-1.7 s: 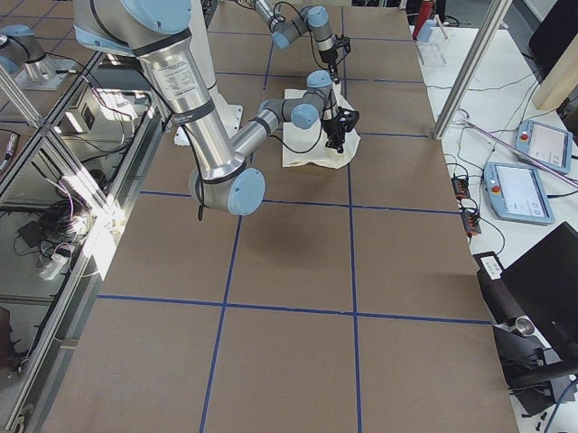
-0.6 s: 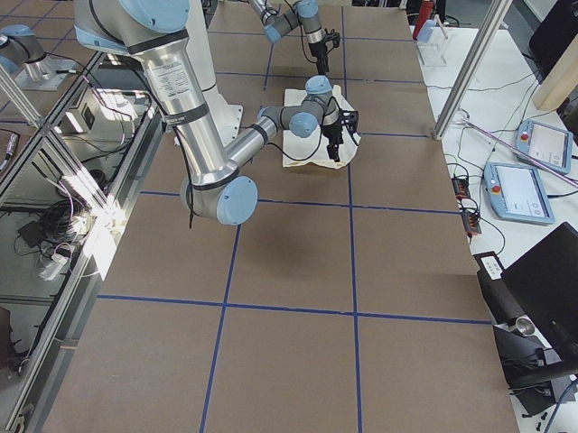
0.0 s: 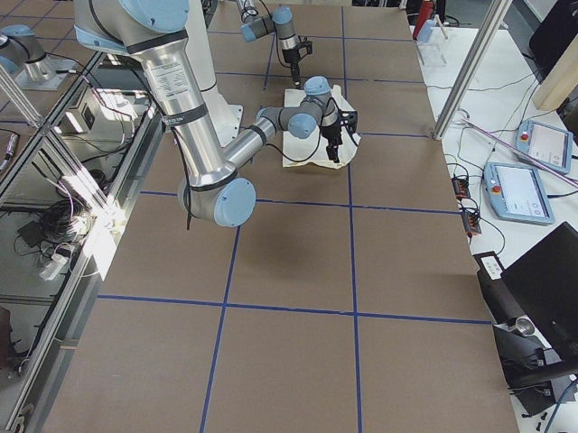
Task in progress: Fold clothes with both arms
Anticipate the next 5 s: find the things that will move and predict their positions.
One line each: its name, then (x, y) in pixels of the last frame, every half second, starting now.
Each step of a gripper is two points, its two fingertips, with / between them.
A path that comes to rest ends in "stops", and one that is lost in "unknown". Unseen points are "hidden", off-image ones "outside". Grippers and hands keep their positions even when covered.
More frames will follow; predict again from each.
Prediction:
cream white shirt: (319, 128) (319, 128) (319, 128) (323, 124) (326, 120) (330, 116) (344, 113) (350, 112) stops
robot's left gripper: (298, 83)/(298, 89) (291, 89)/(291, 93) (288, 91)/(288, 95) (287, 94)/(287, 94) (297, 88)/(297, 88) (335, 80)/(335, 80) (379, 84)/(379, 84) (388, 84)/(388, 87) (379, 69)/(376, 78) stops
robot's right gripper: (340, 145)/(337, 162) (340, 146)/(337, 163) (340, 147)/(337, 164) (340, 148)/(336, 165) (339, 149)/(336, 165) (339, 149)/(336, 165) (340, 147)/(336, 164) (339, 143)/(336, 160) (337, 126)/(331, 141) (324, 127)/(319, 137) (320, 131)/(316, 138)

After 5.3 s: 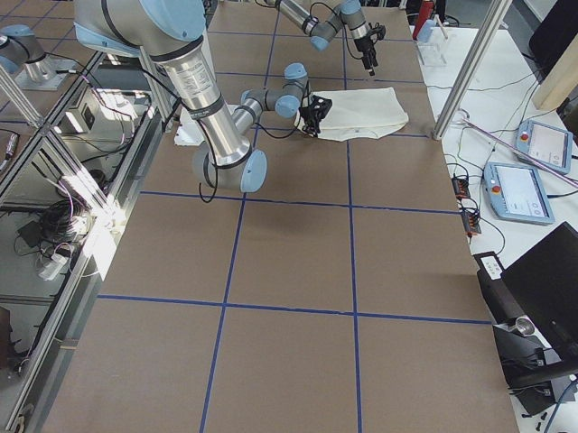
cream white shirt: (352, 115) (349, 117) (345, 119) (336, 124) (327, 129) (318, 134) stops
robot's right gripper: (318, 133)/(316, 137) (317, 135)/(317, 135) (307, 140)/(307, 140) (284, 147)/(284, 147) (276, 147)/(275, 151) (267, 137)/(268, 152) (260, 137)/(264, 150) (263, 140)/(266, 145) stops

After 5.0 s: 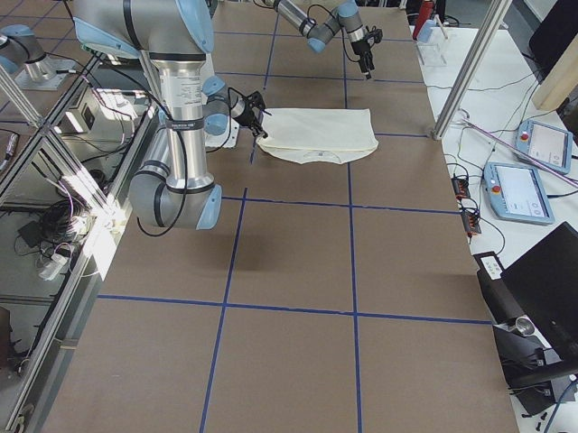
robot's right gripper: (266, 142)/(266, 142) (259, 151)/(259, 152) (257, 149)/(257, 151) (259, 145)/(259, 145) (259, 148)/(259, 148) (257, 150)/(257, 150) (258, 143)/(257, 152) (257, 140)/(258, 153) (258, 145)/(258, 153) (259, 148)/(259, 148) (258, 153)/(258, 153)

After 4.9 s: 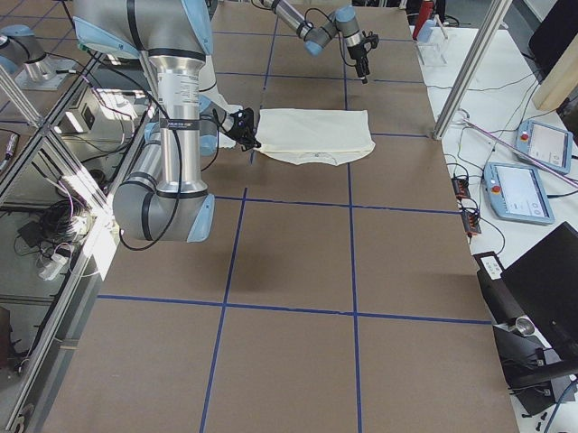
robot's right gripper: (260, 149)/(260, 150) (251, 156)/(251, 157) (254, 144)/(252, 156) (268, 140)/(267, 157) (267, 141)/(268, 155) (269, 150)/(271, 162) (275, 161)/(277, 171) (284, 167)/(286, 177) (296, 141)/(298, 152) (299, 146)/(301, 157) (300, 152)/(303, 162)

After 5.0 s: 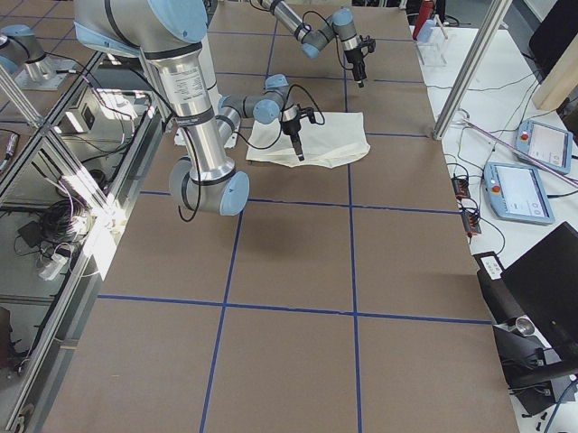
robot's left gripper: (364, 79)/(361, 88) (364, 79)/(361, 88) (364, 79)/(361, 88) (364, 80)/(361, 88) (363, 80)/(360, 88) (363, 80)/(360, 88) (363, 80)/(360, 88) (362, 81)/(360, 89) (343, 86)/(342, 91) (299, 86)/(299, 87) (274, 94)/(279, 95)
robot's right gripper: (300, 152)/(304, 162) (306, 165)/(310, 175) (310, 163)/(314, 173) (318, 144)/(322, 155) (323, 152)/(327, 162) (327, 156)/(333, 165) (335, 167)/(342, 176) (339, 164)/(345, 174) (319, 139)/(320, 156) (294, 133)/(289, 153) (290, 135)/(282, 154)

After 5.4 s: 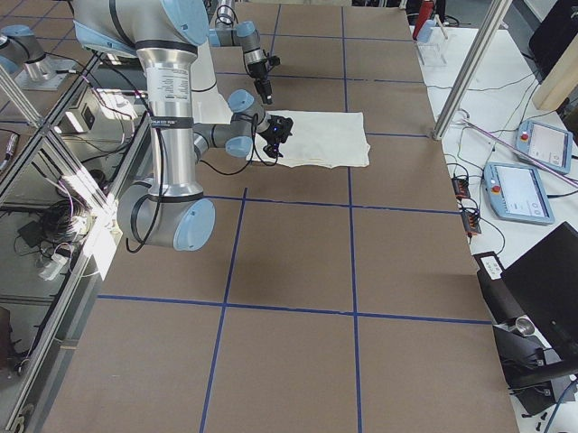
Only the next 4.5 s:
robot's left gripper: (266, 104)/(270, 105) (259, 109)/(262, 111) (258, 113)/(262, 115) stops
robot's right gripper: (290, 136)/(282, 156) (291, 137)/(283, 157) (291, 138)/(283, 157) (291, 138)/(283, 158) (291, 139)/(283, 158) (290, 139)/(282, 158) (285, 140)/(276, 155) (279, 145)/(269, 159) (272, 151)/(263, 163) (269, 154)/(261, 165)

